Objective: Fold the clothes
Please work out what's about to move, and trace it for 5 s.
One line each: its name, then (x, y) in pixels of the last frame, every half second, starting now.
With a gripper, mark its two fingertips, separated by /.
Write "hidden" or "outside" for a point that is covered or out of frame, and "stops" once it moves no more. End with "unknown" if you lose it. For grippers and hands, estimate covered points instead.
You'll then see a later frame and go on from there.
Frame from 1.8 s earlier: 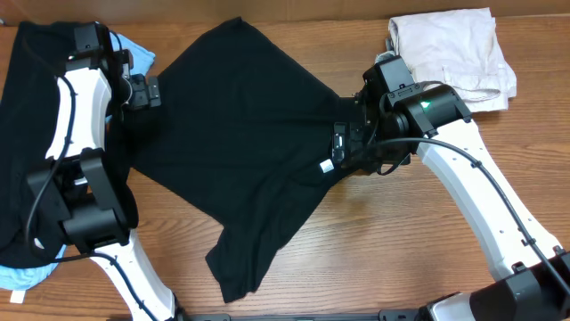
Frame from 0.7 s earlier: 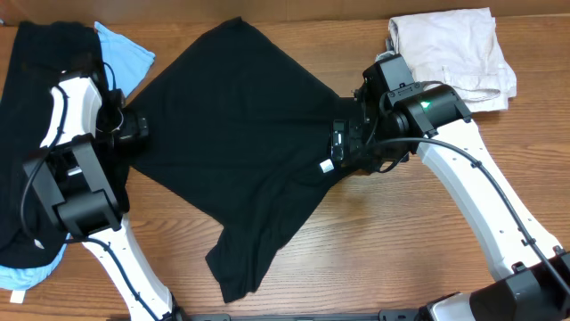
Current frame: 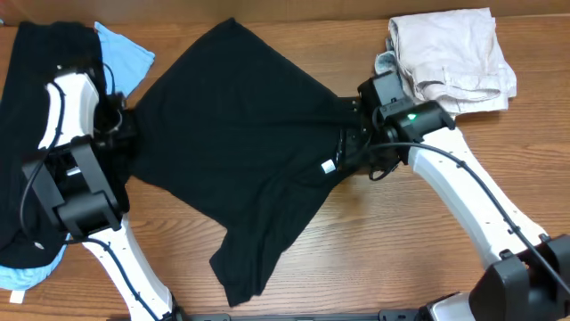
black t-shirt: (242, 144) (242, 144) (241, 144) (241, 144) (243, 143) (244, 143) (244, 143) (245, 143) (248, 144) (255, 146) (265, 149)
robot's left gripper: (130, 151)/(130, 151) (120, 112)/(120, 112) (144, 101)/(144, 101) (143, 98)/(144, 98) (143, 97)/(144, 97) (143, 92)/(143, 92) (142, 91)/(143, 91) (142, 91)/(143, 91) (142, 91)/(143, 91) (142, 88)/(142, 88) (139, 87)/(139, 87)
robot's right gripper: (336, 157)/(364, 160) (341, 161)/(366, 165) (324, 161)/(347, 163) (317, 169)/(339, 171) (346, 179)/(346, 179) (326, 166)/(351, 170) (312, 176)/(338, 175) (321, 165)/(331, 165) (336, 179)/(336, 179) (375, 194)/(375, 194) (371, 212)/(396, 219)

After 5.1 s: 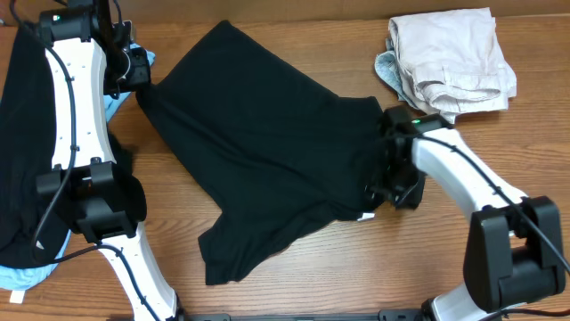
black t-shirt: (266, 149) (268, 149) (264, 143) (261, 138) (259, 134) (259, 129) (272, 126) (285, 122) (285, 121) (281, 121) (279, 120)
folded beige garment: (452, 62) (452, 62) (452, 62) (452, 62) (452, 61) (455, 60) (470, 59) (485, 58) (492, 58) stops
robot's left gripper: (139, 87)/(139, 87) (139, 84)/(139, 84) (138, 82)/(138, 82) (135, 119)/(135, 119) (147, 159)/(147, 159) (160, 156)/(160, 156) (207, 151)/(207, 151) (210, 134)/(211, 134) (169, 143)/(169, 143) (147, 127)/(147, 127) (143, 114)/(144, 114)
robot's right gripper: (373, 194)/(397, 202) (389, 144)/(401, 149) (390, 128)/(390, 128) (384, 101)/(384, 101) (343, 102)/(343, 102) (372, 72)/(373, 73) (415, 60)/(416, 60) (425, 66)/(441, 69) (378, 81)/(412, 91) (342, 123)/(384, 128) (292, 185)/(338, 181)

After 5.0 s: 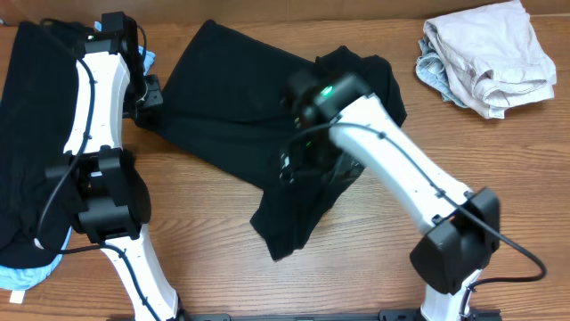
black t-shirt: (279, 120) (279, 120) (283, 121) (287, 123) (291, 134) (285, 138) stops
robot's left gripper: (143, 114)/(144, 114) (144, 114)/(145, 113) (145, 122)/(145, 122) (151, 150)/(152, 150) (175, 205)/(175, 204) (157, 202)/(172, 198) (135, 120)/(167, 111) (124, 82)/(156, 75) (129, 88)/(157, 82) (128, 89)/(157, 83) (113, 85)/(146, 78)
robot's right gripper: (292, 185)/(338, 181) (316, 212)/(340, 213) (337, 214)/(337, 214) (391, 202)/(391, 202) (419, 193)/(419, 193) (422, 173)/(442, 184) (405, 152)/(438, 162) (383, 154)/(412, 158) (385, 167)/(397, 168) (410, 187)/(435, 195) (420, 154)/(448, 166)

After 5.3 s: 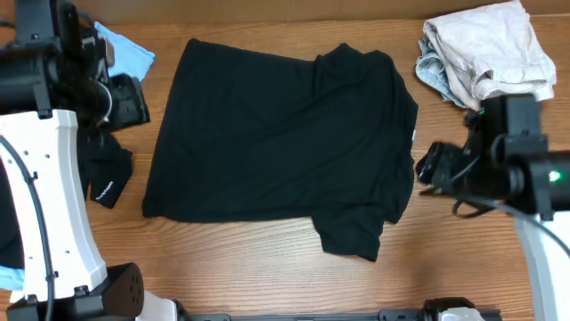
black t-shirt: (284, 140) (284, 140) (284, 140) (284, 140) (285, 141) (286, 144) (287, 148) (279, 150) (277, 141) (278, 131) (277, 128)
robot's left gripper: (113, 127)/(146, 115) (138, 205)/(164, 177) (144, 230)/(157, 195) (150, 221)/(157, 201) (155, 208)/(155, 207) (155, 210)/(155, 210) (155, 218)/(156, 217) (151, 235)/(151, 235) (141, 215)/(141, 215) (135, 196)/(135, 196) (134, 174)/(134, 174)
robot's right gripper: (415, 172)/(446, 184) (377, 209)/(423, 232) (371, 217)/(412, 239) (371, 216)/(407, 236) (371, 218)/(401, 234) (363, 244)/(387, 258) (367, 260)/(374, 264) (380, 260)/(380, 260) (399, 213)/(399, 214) (396, 176)/(396, 177) (389, 161)/(389, 161)

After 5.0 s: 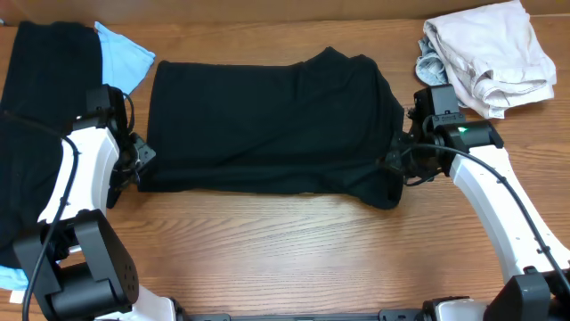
robot's left gripper: (134, 174)/(134, 174) (137, 153)/(137, 153) (141, 141)/(141, 141) (139, 140)/(140, 139) (146, 146)/(147, 145) (137, 145)/(156, 129) (121, 164)/(157, 142) (148, 171)/(149, 169) (152, 175)/(152, 175) (146, 171)/(147, 171) (141, 172)/(141, 172)
robot's right gripper: (389, 161)/(389, 161) (391, 149)/(391, 149) (389, 145)/(389, 145) (389, 142)/(389, 142) (384, 139)/(384, 139) (379, 139)/(384, 140) (372, 141)/(414, 155) (369, 161)/(406, 172) (364, 160)/(375, 162) (363, 174)/(371, 176) (379, 170)/(379, 170)

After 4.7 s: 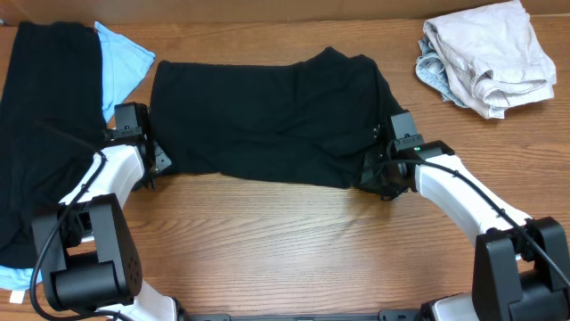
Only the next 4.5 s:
black t-shirt: (278, 119) (279, 119) (287, 123) (298, 128) (299, 128) (299, 128) (298, 129) (293, 132) (288, 140) (288, 143)
robot's left gripper: (144, 171)/(144, 171) (138, 174)/(138, 174) (130, 177)/(131, 177) (151, 183)/(151, 183) (172, 164)/(172, 164) (179, 171)/(180, 171) (175, 179)/(175, 179) (161, 180)/(163, 179) (154, 207)/(163, 204) (129, 205)/(172, 189)
robot's right gripper: (368, 177)/(368, 177) (386, 172)/(386, 172) (394, 174)/(394, 174) (411, 175)/(411, 175) (410, 183)/(410, 183) (410, 184)/(410, 184) (410, 184)/(410, 184) (411, 184)/(411, 184) (418, 178)/(418, 178) (415, 125)/(448, 136)

